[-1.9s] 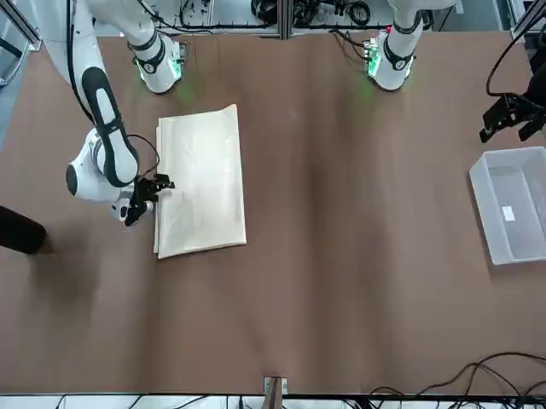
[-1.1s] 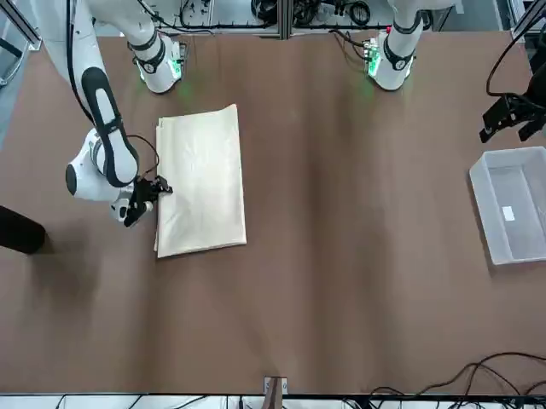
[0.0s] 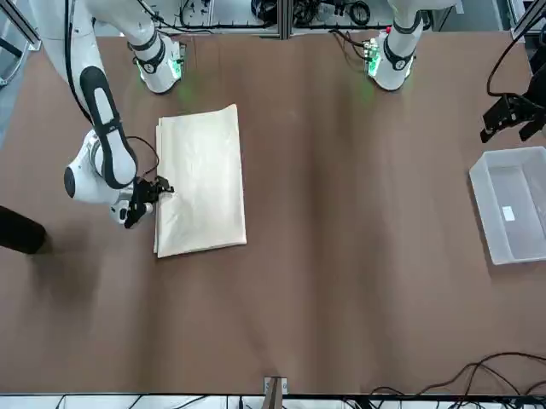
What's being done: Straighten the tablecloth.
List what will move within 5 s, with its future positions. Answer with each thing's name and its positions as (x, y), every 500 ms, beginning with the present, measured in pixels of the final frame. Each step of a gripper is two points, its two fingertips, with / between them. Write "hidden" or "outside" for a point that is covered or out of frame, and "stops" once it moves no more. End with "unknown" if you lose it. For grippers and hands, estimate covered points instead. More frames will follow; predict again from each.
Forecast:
left gripper: (173, 190)/(166, 190) (171, 194)/(168, 193) (171, 196)/(169, 195) (174, 196)/(170, 195) (176, 193)/(169, 194) (177, 193)/(169, 195) (177, 194)/(169, 195) (175, 196)/(170, 196) (175, 196)/(173, 194) (181, 193)/(178, 191) (186, 189)/(183, 187)

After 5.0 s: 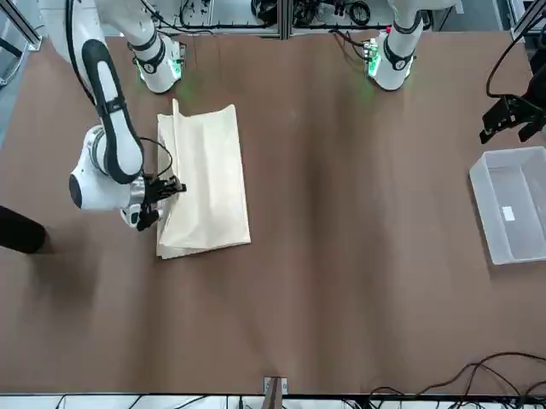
cream tablecloth: (204, 181) (204, 181) (204, 181) (204, 181) (206, 181) (209, 180) (214, 178) (218, 179) (223, 180) (227, 181) (232, 182)
left gripper: (186, 189)/(183, 187) (200, 181)/(198, 179) (215, 174)/(213, 171) (232, 169)/(231, 166) (251, 166)/(250, 163) (269, 164)/(269, 161) (286, 169)/(285, 165) (294, 175)/(293, 172) (299, 182)/(298, 179) (305, 189)/(304, 186) (310, 193)/(309, 189)

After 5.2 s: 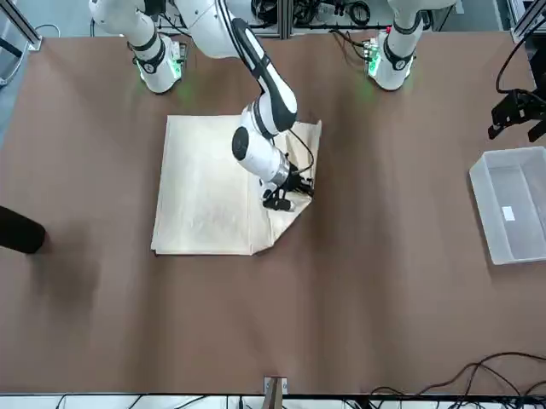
left gripper: (312, 194)/(311, 191) (317, 196)/(314, 192) (323, 199)/(317, 193) (321, 202)/(314, 195) (291, 212)/(286, 205) (261, 221)/(258, 214) (227, 230)/(226, 222) (179, 233)/(179, 225) (137, 231)/(137, 222) (97, 226)/(97, 219) (76, 218)/(76, 210)
right gripper: (491, 138)/(531, 141) (492, 138)/(531, 141) (492, 138)/(531, 141) (493, 138)/(532, 140) (498, 138)/(537, 139) (502, 137)/(541, 137) (504, 138)/(544, 138) (495, 141)/(537, 144) (491, 145)/(531, 147) stops

